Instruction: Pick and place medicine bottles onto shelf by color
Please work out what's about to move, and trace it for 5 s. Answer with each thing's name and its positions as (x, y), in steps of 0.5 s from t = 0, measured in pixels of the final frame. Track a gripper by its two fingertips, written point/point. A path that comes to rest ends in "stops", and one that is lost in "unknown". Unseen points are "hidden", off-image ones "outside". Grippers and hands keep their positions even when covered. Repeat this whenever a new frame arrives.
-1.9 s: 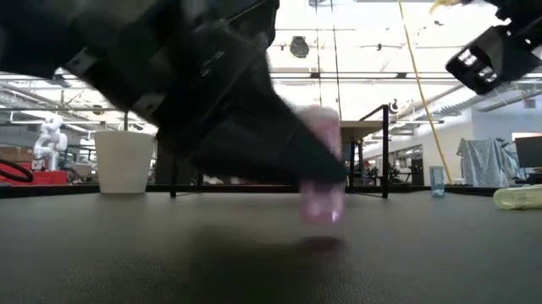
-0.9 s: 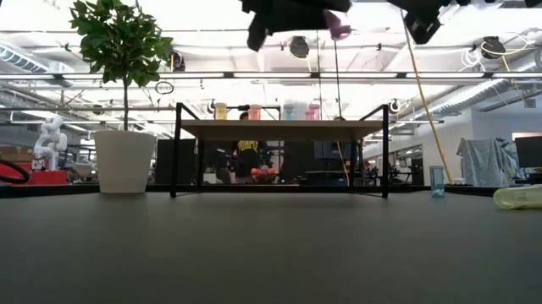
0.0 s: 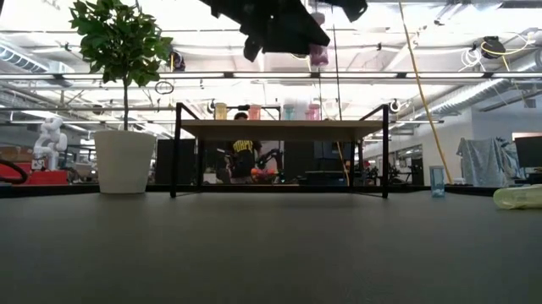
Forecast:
pink medicine bottle: (318, 41) (317, 47) (310, 61) (310, 61) (309, 62) (314, 81) (319, 100) (318, 110) stops
left gripper: (329, 41)/(322, 37) (328, 48)/(321, 45) (319, 64)/(313, 60) (319, 64)/(313, 60) (321, 61)/(307, 69) (293, 70)/(274, 89) (262, 84)/(246, 102) (255, 92)/(242, 107) (253, 93)/(242, 106) (264, 87)/(252, 103) (333, 58)/(310, 93)
right gripper: (318, 0)/(313, 0) (326, 0)/(320, 24) (321, 14)/(307, 31) (314, 30)/(303, 40) (304, 40)/(302, 44) (310, 63)/(312, 67) (316, 87)/(321, 91) (314, 99)/(320, 102) (312, 95)/(319, 97) (336, 67)/(339, 75) (365, 42)/(366, 58)

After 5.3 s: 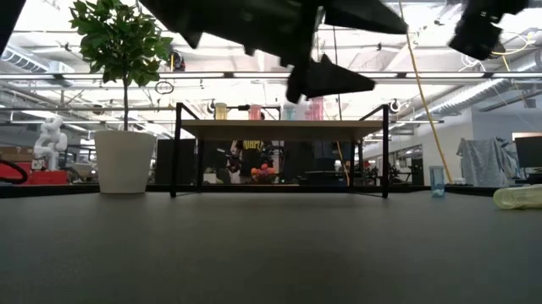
red medicine bottle: hidden hidden hidden hidden hidden (483, 54) (449, 44) (416, 35) (383, 25) (371, 11) hidden
left gripper: (407, 30)/(375, 85) (466, 43)/(404, 105) (446, 76)/(383, 132) (434, 79)/(374, 146) (414, 53)/(367, 117) (410, 6)/(380, 14) (398, 18)/(377, 23) (386, 30)/(373, 31) (374, 42)/(369, 40) (385, 16)/(376, 22) outside
right gripper: outside outside outside outside outside (501, 35)/(505, 73) (463, 28)/(466, 63) (424, 20)/(428, 53) (385, 12)/(390, 42) (397, 3)/(399, 12) outside

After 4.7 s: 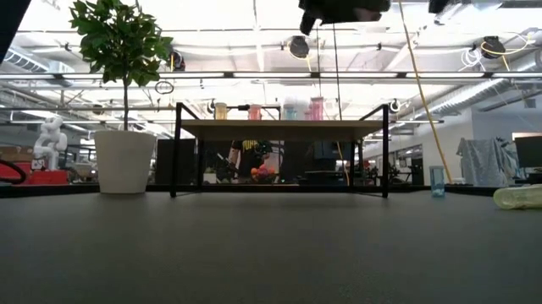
left gripper: (389, 6)/(379, 15) outside outside outside outside (378, 14)/(363, 41) (377, 0)/(361, 16) (371, 0)/(362, 6) (370, 0)/(362, 1) stops
right gripper: (402, 0)/(402, 0) outside outside outside outside (366, 0)/(371, 0) (366, 0)/(371, 0) (354, 0)/(360, 0) (354, 0)/(360, 0) outside (360, 0)/(360, 0)

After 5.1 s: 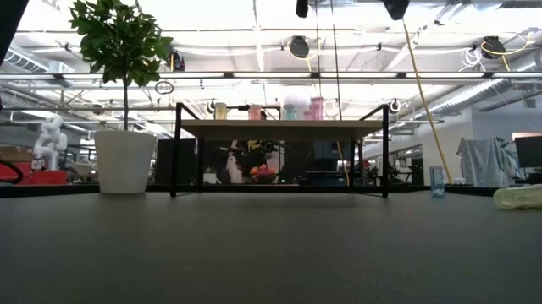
red medicine bottle: hidden hidden hidden hidden hidden hidden (297, 79) (285, 102) (266, 103) (254, 106) (255, 110)
left gripper: (368, 0)/(359, 0) (366, 0)/(358, 0) (363, 0)/(355, 0) (360, 0)/(352, 0) (359, 0)/(350, 0) (333, 31)/(323, 32) (305, 68)/(294, 70) (293, 91)/(281, 93) (273, 91)/(262, 93) (262, 93)/(251, 95) (263, 96)/(251, 98)
right gripper: (360, 0)/(360, 0) (354, 0)/(352, 1) (354, 0)/(351, 7) (354, 0)/(351, 8) (354, 0)/(351, 10) (360, 22)/(362, 35) (369, 44)/(376, 60) (385, 44)/(391, 60) stops

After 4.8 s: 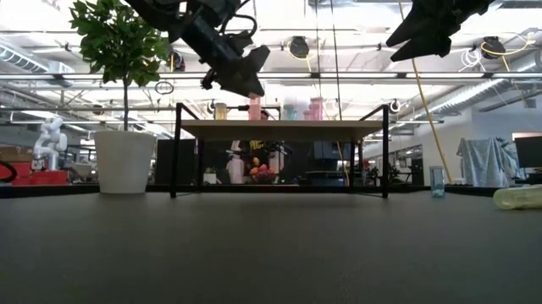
yellow medicine bottle: (522, 198) (522, 198) (522, 198) (522, 198) (522, 198) (524, 198) (533, 198) stops
left gripper: (263, 95)/(252, 97) (263, 97)/(251, 99) (261, 73)/(246, 79) (254, 25)/(239, 40) (259, 26)/(246, 45) (262, 49)/(250, 66) (244, 77)/(235, 88) (204, 124)/(199, 128) (215, 123)/(208, 135) (228, 111)/(219, 126) (229, 109)/(221, 124)
right gripper: (387, 44)/(391, 59) (387, 44)/(391, 59) (383, 35)/(387, 52) (385, 30)/(389, 51) (432, 90)/(444, 112) (483, 151)/(503, 166) (527, 190)/(540, 193) (527, 176)/(540, 180) (539, 166)/(540, 171) (540, 183)/(540, 189) (539, 199)/(540, 203)

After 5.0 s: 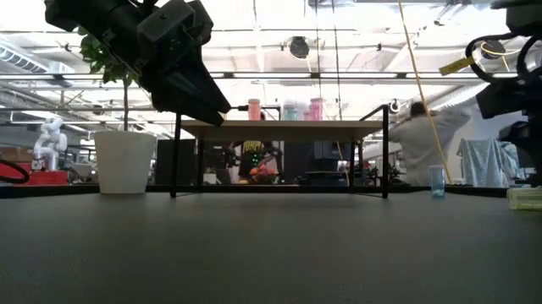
yellow medicine bottle: (531, 198) (512, 172) (385, 75) (365, 39) (361, 31) (360, 26) hidden hidden hidden hidden hidden
left gripper: (229, 109)/(221, 124) (244, 80)/(241, 92) (285, 33)/(275, 35) (340, 44)/(333, 56) (349, 46)/(343, 61) (350, 52)/(345, 60) (366, 27)/(359, 30) (381, 0)/(373, 0) (380, 0)/(372, 0) (378, 0)/(370, 0) (374, 0)/(366, 2)
right gripper: (539, 199)/(540, 203) (515, 170)/(517, 175) (383, 64)/(395, 81) (364, 33)/(371, 51) (361, 26)/(367, 43) (362, 20)/(363, 34) (370, 9)/(370, 16) (375, 0)/(375, 0) (366, 0)/(367, 0) (361, 0)/(363, 0) (361, 0)/(363, 0)

